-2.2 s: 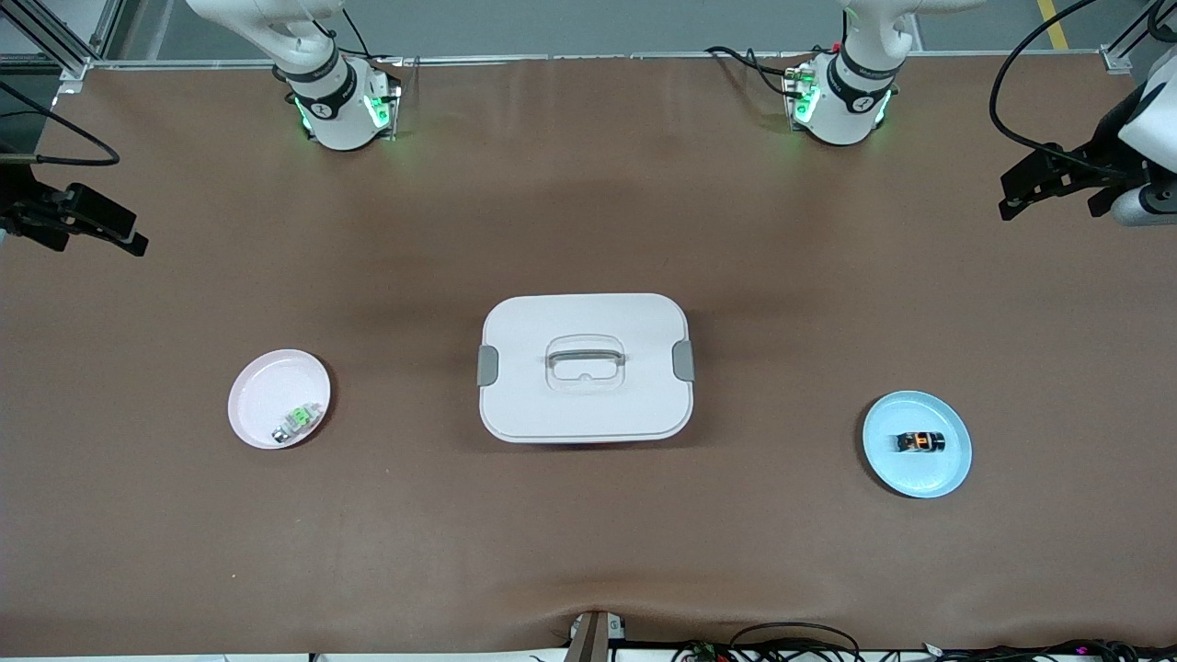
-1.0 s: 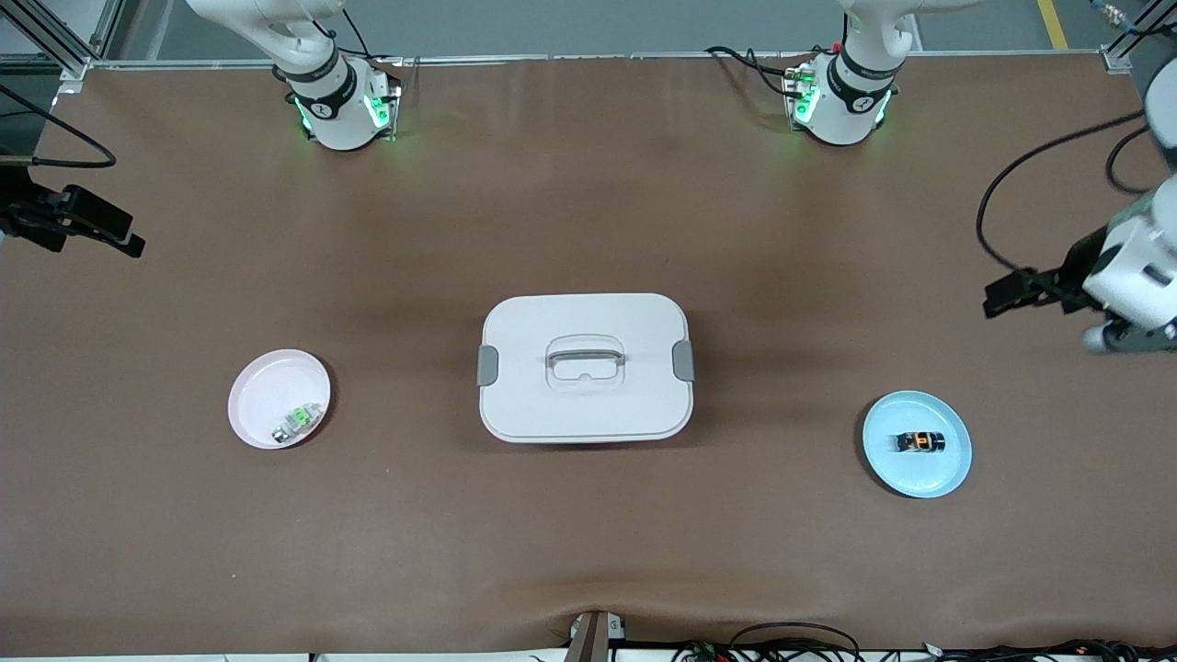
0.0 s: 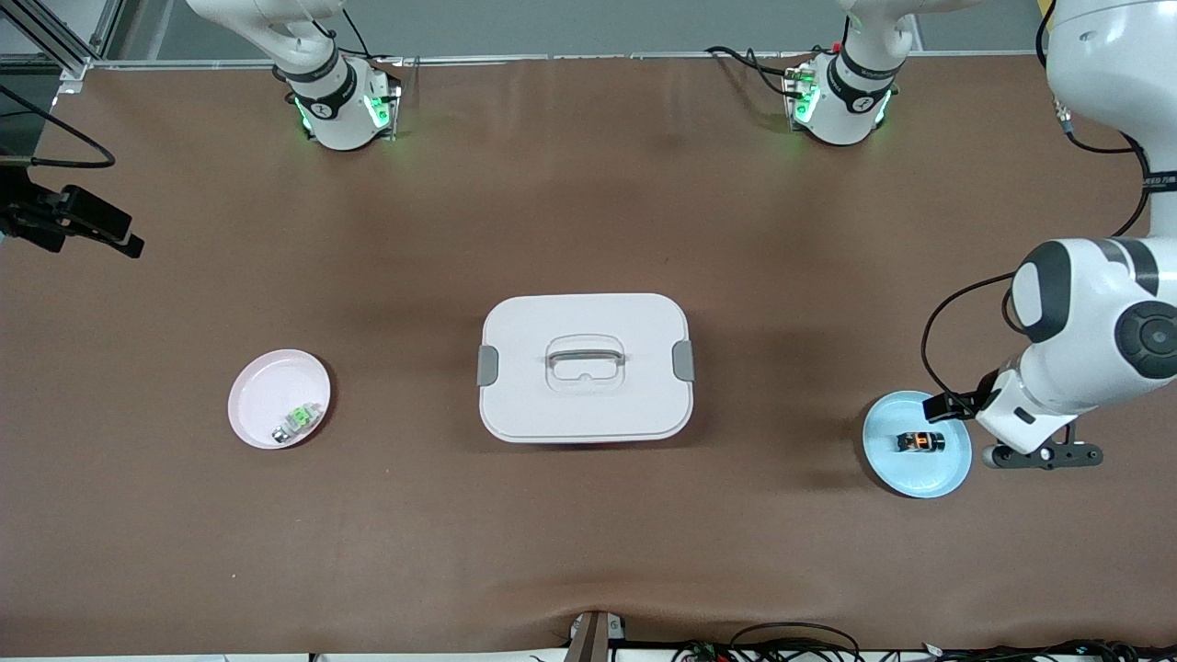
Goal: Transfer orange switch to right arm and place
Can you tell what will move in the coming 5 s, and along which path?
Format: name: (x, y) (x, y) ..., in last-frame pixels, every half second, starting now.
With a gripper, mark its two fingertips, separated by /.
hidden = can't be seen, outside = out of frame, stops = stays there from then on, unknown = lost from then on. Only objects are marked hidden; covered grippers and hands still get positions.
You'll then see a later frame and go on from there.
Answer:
robot's left gripper: (933, 419)/(993, 417) (917, 433)/(974, 437) (923, 436)/(978, 441) (906, 438)/(958, 443) (902, 440)/(953, 446) (904, 440)/(954, 444) (903, 438)/(953, 442) (902, 437)/(951, 442) (903, 442)/(946, 445) (907, 445)/(944, 448) (903, 432)/(942, 434)

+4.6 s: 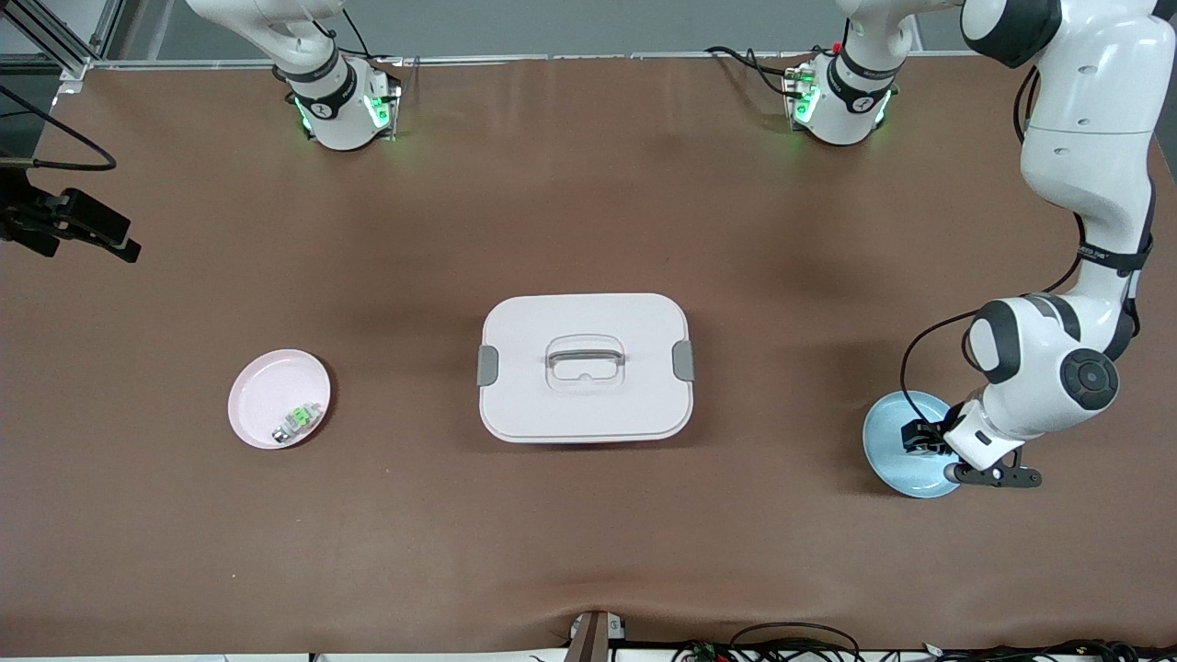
orange and black switch: (923, 440) (914, 419) (874, 387) (806, 365) (732, 334) (657, 296) (600, 284) (575, 270) (567, 270) (560, 271) (555, 272)
robot's left gripper: (908, 445)/(946, 448) (900, 425)/(940, 427) (862, 395)/(904, 391) (794, 372)/(833, 362) (719, 341)/(756, 322) (646, 300)/(680, 274) (587, 286)/(616, 253) (563, 273)/(591, 239) (551, 275)/(577, 241) stops
robot's right gripper: (59, 250)/(134, 255) (55, 250)/(130, 255) (33, 252)/(106, 260) (94, 306)/(159, 314) (138, 321)/(204, 323) (167, 310)/(226, 312) (218, 308)/(253, 319) (310, 277)/(335, 293) (416, 266)/(438, 282) (475, 242)/(497, 255) (499, 224)/(528, 233)

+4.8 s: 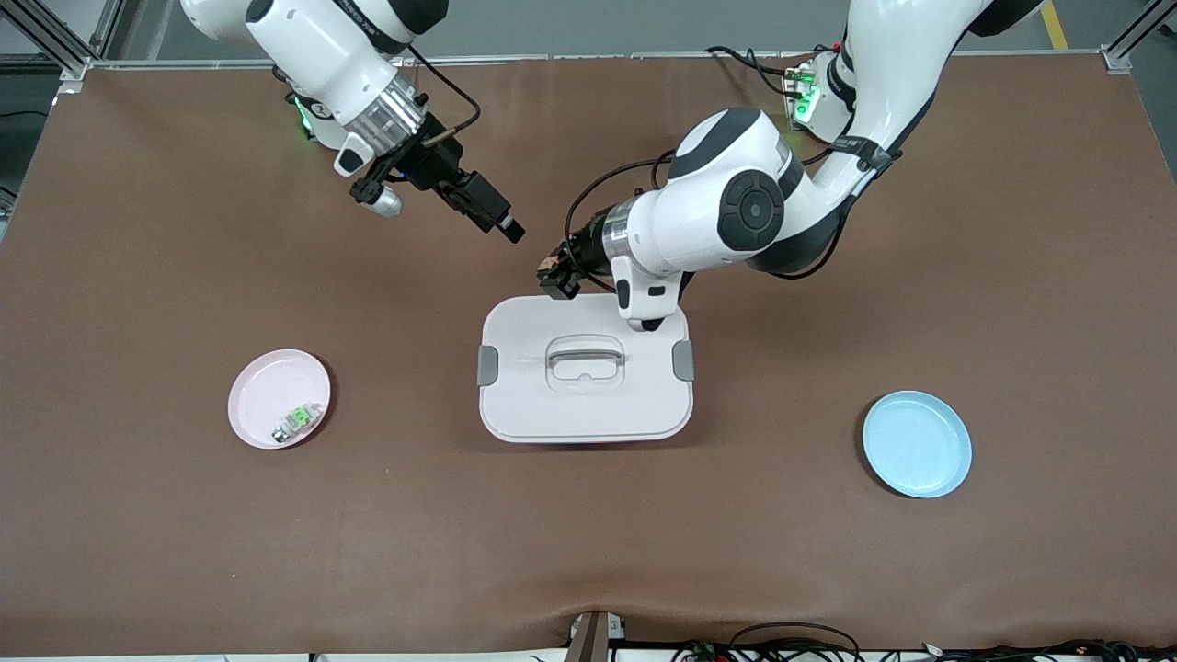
orange and black switch: (555, 272) (555, 272) (555, 272) (555, 272) (555, 272) (555, 272) (553, 272) (550, 271) (537, 271) (503, 282) (461, 296)
robot's left gripper: (542, 276)/(569, 242) (543, 278)/(569, 243) (543, 279)/(568, 244) (544, 281)/(567, 243) (544, 281)/(567, 243) (544, 282)/(567, 244) (543, 280)/(565, 243) (541, 280)/(564, 243) (538, 286)/(564, 242) (549, 303)/(578, 252) (611, 346)/(639, 294)
robot's right gripper: (492, 229)/(520, 239) (505, 221)/(535, 229) (510, 234)/(539, 245) (520, 245)/(549, 257) (532, 247)/(563, 258) (542, 256)/(577, 266) (553, 264)/(577, 270) (558, 267)/(575, 271) (537, 269)/(560, 272) (499, 281)/(525, 281) (455, 292)/(482, 288)

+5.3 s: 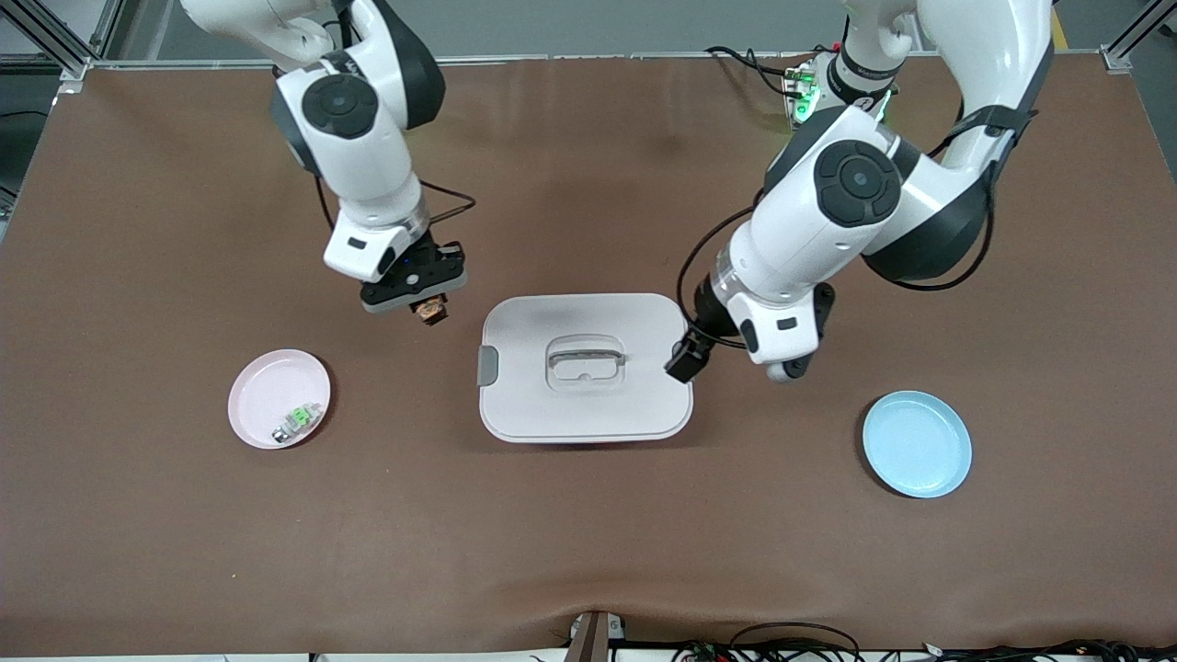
orange and black switch: (429, 307) (361, 329) (303, 340) (272, 345) (250, 352) (250, 360) (257, 372) (266, 384) (272, 393) stops
robot's left gripper: (672, 369)/(700, 316) (761, 378)/(796, 328) (854, 361)/(901, 317) (927, 343)/(986, 309) (992, 320)/(1060, 296) (1041, 308)/(1115, 289) (1049, 298)/(1125, 279) (1043, 272)/(1119, 256) (1040, 247)/(1120, 235) stops
robot's right gripper: (414, 308)/(439, 299) (343, 330)/(367, 315) (287, 345)/(307, 325) (248, 357)/(266, 336) (234, 363)/(250, 342) (237, 371)/(250, 350) (254, 387)/(265, 368) (261, 398)/(272, 379) (265, 406)/(275, 387) (264, 409)/(275, 391) (260, 414)/(275, 389)

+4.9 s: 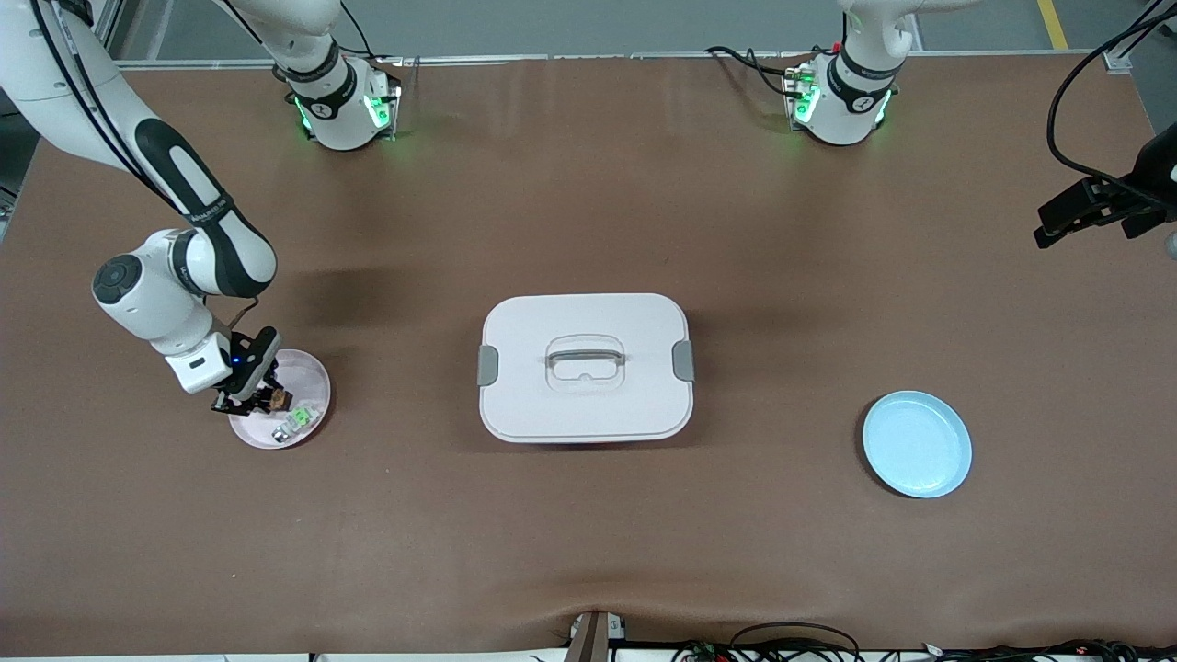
robot's left gripper: (1041, 242)/(1122, 232) (1037, 237)/(1119, 229) (1035, 237)/(1117, 228) (1034, 235)/(1115, 227) (1013, 232)/(1095, 227) (992, 232)/(1073, 224) stops
robot's right gripper: (263, 411)/(275, 390) (252, 423)/(276, 381) (263, 419)/(288, 376) (248, 401)/(283, 358) (208, 367)/(260, 338) (163, 360)/(226, 346) (108, 358)/(177, 355) (71, 341)/(143, 339) (70, 321)/(140, 318) (71, 310)/(142, 307) (75, 301)/(149, 297)

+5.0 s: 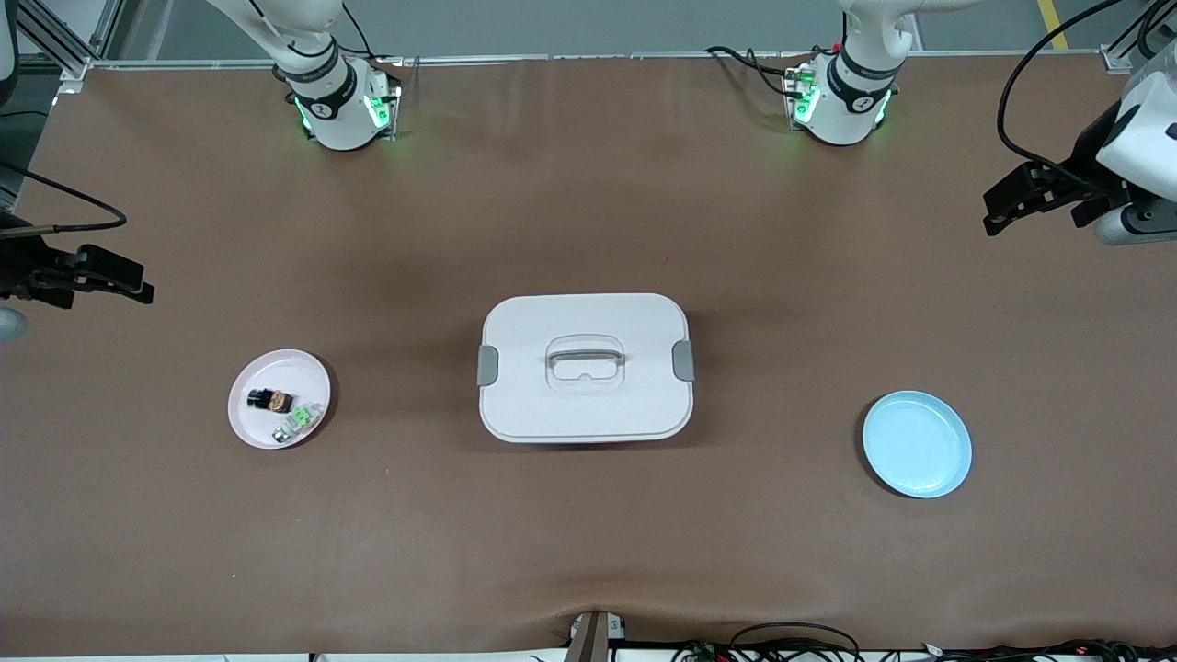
robot's right gripper: (75, 301)/(149, 297) (49, 294)/(130, 291) (49, 291)/(129, 294) (51, 285)/(132, 294) (48, 281)/(124, 293) (53, 281)/(125, 291) (55, 277)/(127, 286) (56, 277)/(127, 286) (47, 279)/(124, 285) (38, 274)/(118, 279) (11, 268)/(93, 273)

